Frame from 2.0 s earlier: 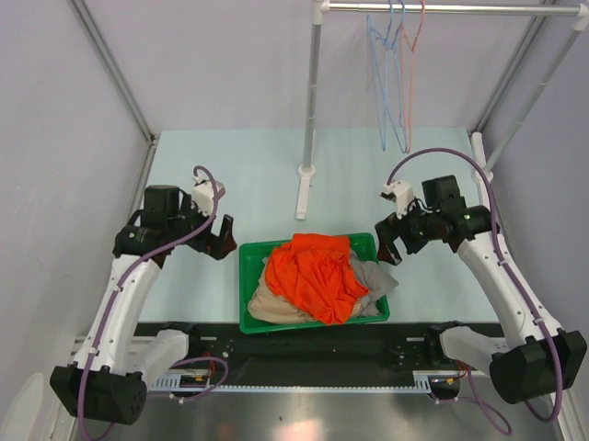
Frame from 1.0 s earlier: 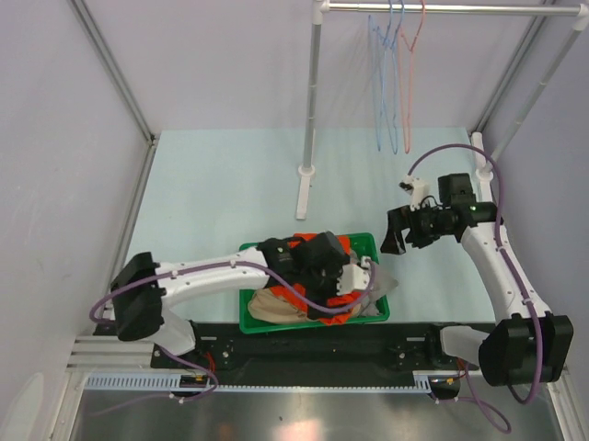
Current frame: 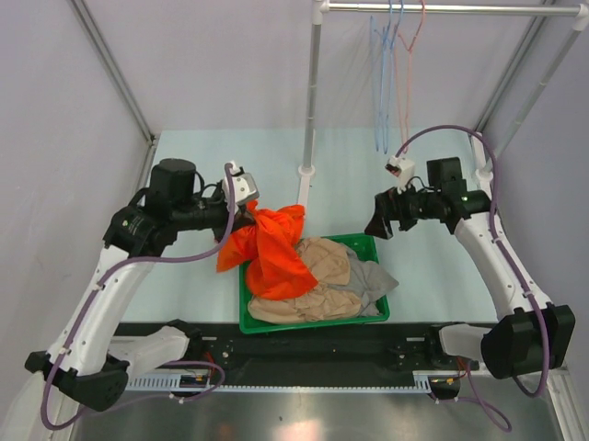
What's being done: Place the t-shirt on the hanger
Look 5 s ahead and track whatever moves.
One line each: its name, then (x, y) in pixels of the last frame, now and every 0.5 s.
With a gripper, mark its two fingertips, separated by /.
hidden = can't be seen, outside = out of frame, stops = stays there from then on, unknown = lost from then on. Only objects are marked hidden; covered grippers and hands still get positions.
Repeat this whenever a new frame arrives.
orange t-shirt: (268, 250) (279, 256) (289, 262) (300, 272) (311, 277) stops
robot's left gripper: (257, 219)/(257, 219) (290, 216)/(290, 216) (314, 220)/(314, 220) (287, 254)/(287, 278) (281, 245)/(280, 270) (279, 211)/(279, 211) (358, 301)/(358, 301) (374, 273)/(373, 275) (300, 209)/(304, 234) (309, 227)/(308, 246) (299, 224)/(299, 224)
robot's right gripper: (365, 231)/(385, 218) (341, 223)/(355, 209) (320, 251)/(324, 240) (376, 276)/(376, 276) (385, 282)/(385, 282) (378, 249)/(378, 248) (400, 243)/(420, 222) (389, 250)/(403, 236) (379, 263)/(390, 246) (377, 271)/(389, 253) (370, 265)/(383, 246)

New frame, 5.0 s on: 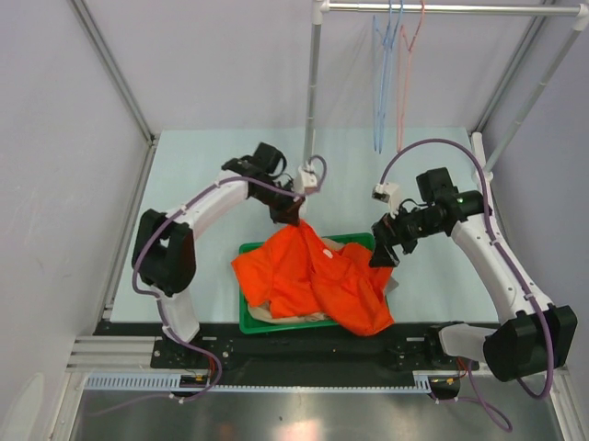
orange t-shirt: (315, 278) (311, 271) (308, 265) (311, 224) (312, 185) (311, 149) (308, 158) (320, 207) (326, 241) (325, 254) (323, 263)
robot's left gripper: (299, 224)/(299, 224) (279, 204)/(279, 204) (276, 206)/(276, 206) (262, 194)/(262, 194) (219, 69)/(219, 69) (201, 15)/(201, 15) (216, 120)/(216, 120) (223, 212)/(223, 212) (248, 204)/(248, 204) (252, 187)/(252, 187) (256, 276)/(256, 276)
robot's right gripper: (370, 265)/(383, 246) (354, 267)/(362, 252) (334, 272)/(343, 262) (352, 229)/(352, 229) (385, 84)/(385, 84) (398, 15)/(398, 15) (393, 109)/(393, 109) (437, 176)/(437, 176) (399, 189)/(399, 189) (393, 188)/(393, 188) (396, 273)/(396, 273)

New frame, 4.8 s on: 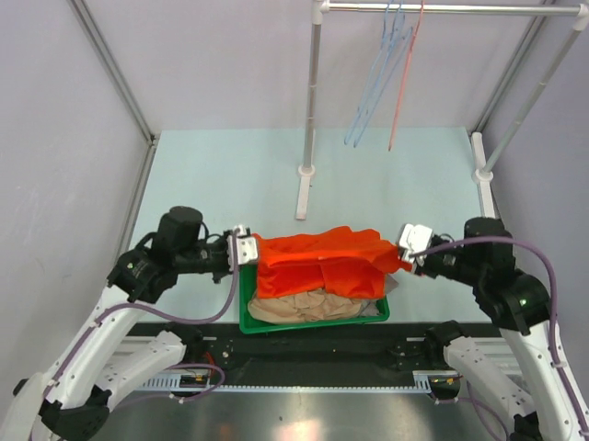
pink wire hanger: (404, 77) (404, 76) (404, 75) (402, 75) (402, 73) (400, 76) (400, 73) (412, 72) (429, 84) (430, 81) (432, 130)
robot's left gripper: (255, 260)/(255, 260) (263, 257)/(263, 257) (261, 243)/(268, 261) (233, 173)/(254, 201) (233, 170)/(254, 196) (234, 170)/(255, 196) (235, 170)/(256, 196) (234, 168)/(256, 193) (237, 168)/(257, 193) (238, 167)/(258, 193) (240, 170)/(258, 201)
robot's right gripper: (397, 247)/(397, 247) (385, 257)/(385, 257) (383, 264)/(395, 235) (390, 151)/(419, 138) (404, 71)/(426, 78) (402, 55)/(413, 63) (398, 58)/(400, 60) (414, 52)/(414, 52) (420, 74)/(420, 74) (420, 63)/(420, 63) (417, 121)/(417, 121)

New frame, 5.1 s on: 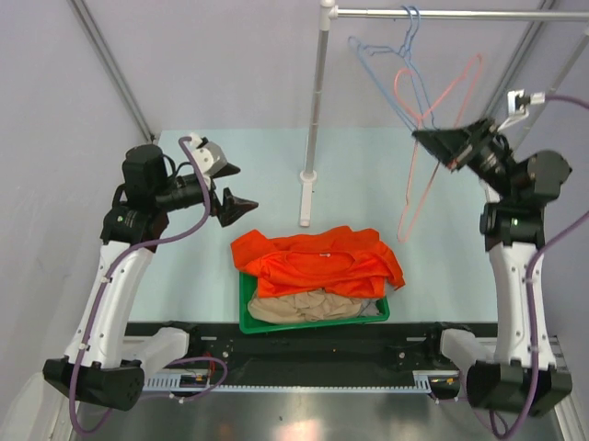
pink wire hanger: (433, 136) (401, 235) (359, 270) (338, 280) (334, 274) (339, 265) (360, 259) (378, 256) (372, 251) (362, 248) (355, 247)
robot's left gripper: (241, 171)/(258, 202) (263, 210)/(268, 249) (288, 222)/(285, 262) (302, 260)/(300, 270) (293, 275)/(293, 275) (300, 271)/(300, 271) (295, 256)/(296, 271) (282, 244)/(285, 262) (282, 248)/(283, 264) (283, 256)/(283, 256) (282, 248)/(281, 266)
robot's right gripper: (415, 131)/(415, 131) (384, 243)/(384, 243) (340, 285)/(340, 285) (324, 296)/(324, 296) (336, 246)/(334, 226) (324, 265)/(322, 237) (321, 241)/(321, 240) (360, 246)/(361, 246) (353, 243)/(353, 243) (345, 242)/(345, 241) (338, 239)/(338, 239)

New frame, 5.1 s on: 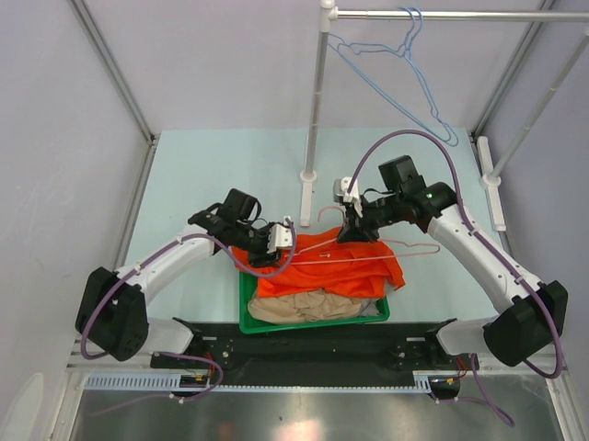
pink wire hanger: (353, 247) (344, 249) (333, 250) (332, 251) (334, 254) (327, 254) (320, 255) (317, 259) (315, 260) (310, 256) (299, 245)
robot's left gripper: (282, 251)/(281, 266) (286, 257)/(285, 265) (288, 256)/(288, 262) (283, 251)/(282, 265) (285, 261)/(284, 263) (296, 253)/(296, 256) (296, 252)/(296, 252) (298, 253)/(298, 253) (299, 255)/(299, 255) (291, 252)/(291, 252) (277, 245)/(277, 245)
robot's right gripper: (337, 240)/(337, 239) (328, 241)/(328, 241) (315, 242)/(315, 242) (321, 246)/(321, 246) (320, 245)/(320, 245) (313, 245)/(313, 245) (303, 244)/(303, 244) (337, 229)/(349, 213) (350, 254)/(367, 235) (373, 244)/(374, 243) (382, 247)/(382, 247)

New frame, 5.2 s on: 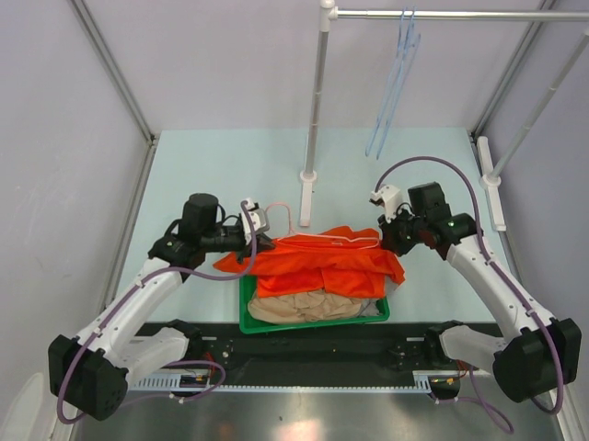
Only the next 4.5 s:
orange t-shirt: (317, 263) (321, 261) (326, 258) (326, 258) (327, 257) (333, 256) (336, 257) (339, 253) (367, 256) (380, 263)
pink wire hanger: (295, 242) (308, 239) (326, 235) (327, 235) (334, 233) (348, 230) (356, 232) (357, 222) (386, 223) (397, 233)
robot's left gripper: (274, 245)/(274, 245) (287, 236)/(287, 236) (306, 231)/(306, 231) (307, 230)/(307, 230) (305, 228)/(305, 228) (287, 219)/(288, 229) (304, 215)/(306, 236) (294, 220)/(294, 224) (284, 179)/(293, 219) (315, 192)/(317, 230)
robot's right gripper: (384, 245)/(384, 245) (380, 233)/(380, 233) (367, 230)/(377, 209) (348, 233)/(353, 209) (329, 223)/(329, 223) (356, 219)/(356, 219) (358, 225)/(358, 225) (360, 213)/(360, 213) (399, 198)/(399, 198) (408, 226)/(408, 226)

